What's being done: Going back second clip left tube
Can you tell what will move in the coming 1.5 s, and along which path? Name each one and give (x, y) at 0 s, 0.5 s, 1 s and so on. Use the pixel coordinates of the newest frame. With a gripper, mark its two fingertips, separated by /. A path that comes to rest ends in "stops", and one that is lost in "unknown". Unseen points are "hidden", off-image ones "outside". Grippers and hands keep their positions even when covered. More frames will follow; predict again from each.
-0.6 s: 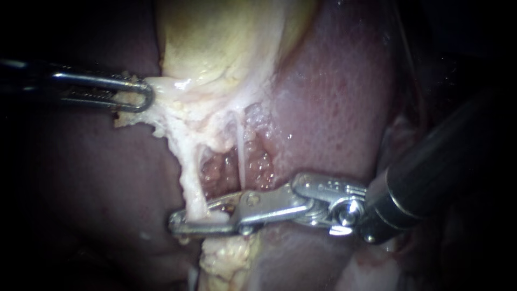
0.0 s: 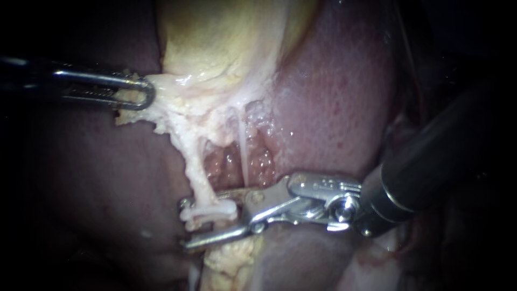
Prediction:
white surgical clip: (208, 213) (211, 187) (208, 191) (209, 191)
right gripper: (182, 204)/(183, 244) (187, 175)/(185, 218) (201, 164)/(204, 209) (262, 155)/(265, 205)

